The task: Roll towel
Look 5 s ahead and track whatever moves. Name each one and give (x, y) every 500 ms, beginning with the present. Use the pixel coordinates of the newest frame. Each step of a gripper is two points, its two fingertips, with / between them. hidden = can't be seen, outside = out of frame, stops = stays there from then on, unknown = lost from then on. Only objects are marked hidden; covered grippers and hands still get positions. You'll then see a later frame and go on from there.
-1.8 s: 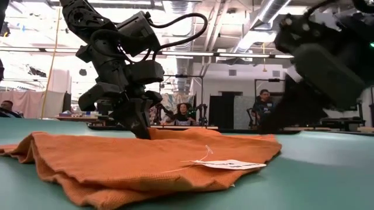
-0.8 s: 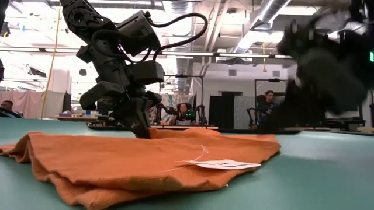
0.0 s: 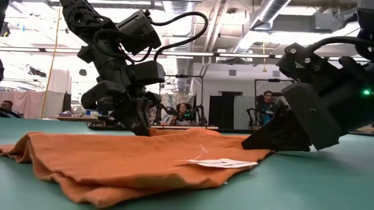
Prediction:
orange towel: (144, 160) (164, 155) (195, 133) (219, 113) (217, 104) (216, 98) (223, 107) (230, 117) (231, 126) (234, 131) (242, 136)
robot's left gripper: (149, 140)/(149, 140) (151, 139)/(151, 139) (160, 119)/(160, 119) (179, 90)/(179, 90) (184, 78)/(184, 78) (186, 64)/(186, 64) (173, 100)/(173, 100) (166, 105)/(166, 105) (169, 106)/(169, 106) (172, 123)/(172, 123) (178, 144)/(178, 144)
robot's right gripper: (252, 172)/(258, 167) (258, 166)/(259, 166) (251, 96)/(251, 96) (240, 72)/(241, 72) (241, 73)/(241, 72) (233, 59)/(233, 59) (250, 81)/(251, 81) (281, 95)/(280, 96) (294, 133)/(293, 133) (293, 134)/(293, 134) (293, 141)/(293, 141)

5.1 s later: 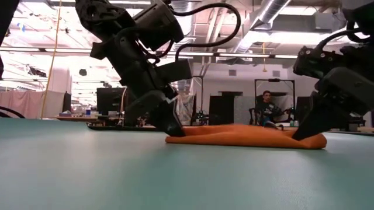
orange towel: (244, 137) (244, 137) (244, 137) (245, 138) (246, 138) (249, 136) (248, 138) (249, 138) stops
robot's left gripper: (178, 144)/(178, 144) (176, 135)/(175, 138) (180, 102)/(180, 106) (196, 126)/(196, 126) (190, 141)/(190, 141) (184, 145)/(184, 145) (184, 146)/(184, 146) (182, 148)/(182, 148) (180, 150)/(180, 150) (181, 149)/(181, 149) (177, 153)/(177, 153)
robot's right gripper: (294, 143)/(294, 143) (296, 145)/(296, 145) (297, 145)/(297, 145) (299, 148)/(299, 147) (300, 148)/(300, 147) (305, 116)/(305, 116) (291, 114)/(291, 112) (313, 161)/(314, 159) (311, 96)/(310, 97) (302, 113)/(303, 112) (311, 156)/(311, 153)

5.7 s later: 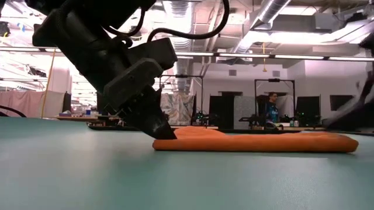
orange towel: (252, 141) (252, 141) (252, 141) (250, 141) (249, 140) (249, 140) (249, 140) (252, 140) (265, 142) (272, 140) (274, 139)
robot's left gripper: (166, 151)/(166, 151) (168, 149)/(168, 149) (168, 149)/(168, 149) (164, 152)/(164, 152) (162, 155)/(162, 155) (178, 115)/(178, 115) (169, 116)/(169, 116) (186, 143)/(186, 143) (168, 161)/(168, 161) (171, 153)/(171, 153) (195, 86)/(195, 86)
robot's right gripper: (328, 133)/(325, 131) (346, 109)/(323, 103) (325, 163)/(303, 141) (325, 187)/(312, 166) (321, 181)/(320, 180) (324, 179)/(322, 178) (324, 179)/(322, 178) (324, 180)/(323, 178) (368, 160)/(366, 160) (350, 142)/(351, 144) (354, 134)/(354, 136)

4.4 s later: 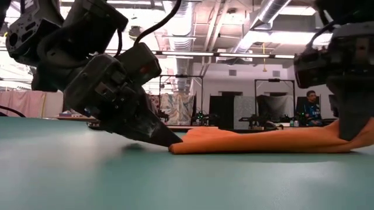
orange towel: (271, 141) (273, 139) (276, 139) (276, 129) (273, 129) (263, 130) (259, 131) (254, 129) stops
robot's left gripper: (170, 158)/(170, 158) (191, 82)/(191, 82) (208, 136)/(208, 136) (192, 160)/(192, 160) (188, 163)/(188, 163) (190, 162)/(190, 162) (190, 162)/(190, 162) (177, 112)/(177, 112) (194, 66)/(194, 66) (197, 67)/(197, 67) (210, 90)/(210, 90)
robot's right gripper: (355, 144)/(355, 145) (352, 134)/(352, 135) (358, 137)/(357, 139) (358, 117)/(358, 119) (347, 124)/(348, 126) (336, 139)/(337, 140) (325, 147)/(326, 148) (322, 148)/(323, 149) (322, 148)/(322, 149) (319, 148)/(319, 149) (316, 147)/(317, 148)

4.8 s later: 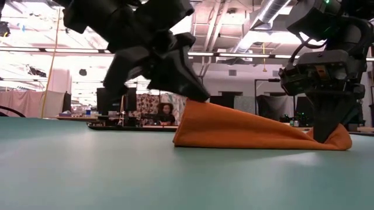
robot's left gripper: (209, 93)/(209, 93) (212, 94)/(212, 94) (211, 101)/(211, 101) (205, 118)/(205, 118) (191, 134)/(191, 134) (189, 135)/(189, 135) (181, 138)/(181, 138) (175, 142)/(175, 142) stops
robot's right gripper: (316, 147)/(317, 148) (316, 147)/(317, 148) (316, 147)/(316, 148) (315, 147)/(316, 148) (316, 146)/(317, 147) (294, 119)/(293, 124) (271, 115)/(270, 118) (286, 92)/(284, 93) (293, 109)/(292, 110) (294, 102)/(293, 102) (286, 120)/(285, 120)

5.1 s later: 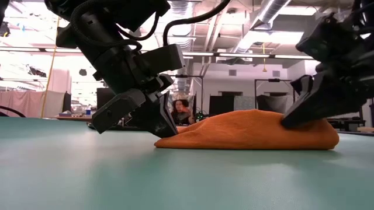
orange towel: (252, 132) (245, 134) (238, 135) (234, 137) (233, 139) (229, 139) (225, 139) (220, 139) (216, 139) stops
robot's left gripper: (176, 142)/(176, 142) (175, 143)/(175, 143) (175, 98)/(175, 98) (242, 93)/(242, 93) (209, 138)/(209, 138) (192, 147)/(192, 147) (184, 151)/(184, 151) (175, 154)/(175, 154) (172, 158)/(172, 158) (171, 160)/(171, 160) (172, 162)/(172, 162)
robot's right gripper: (284, 124)/(283, 124) (273, 130)/(272, 129) (267, 153)/(266, 153) (267, 155)/(267, 154) (267, 155)/(267, 155) (265, 154)/(264, 154) (254, 95)/(252, 96) (293, 132)/(273, 124) (286, 149)/(262, 131) (280, 166)/(260, 146) (277, 166)/(272, 160)

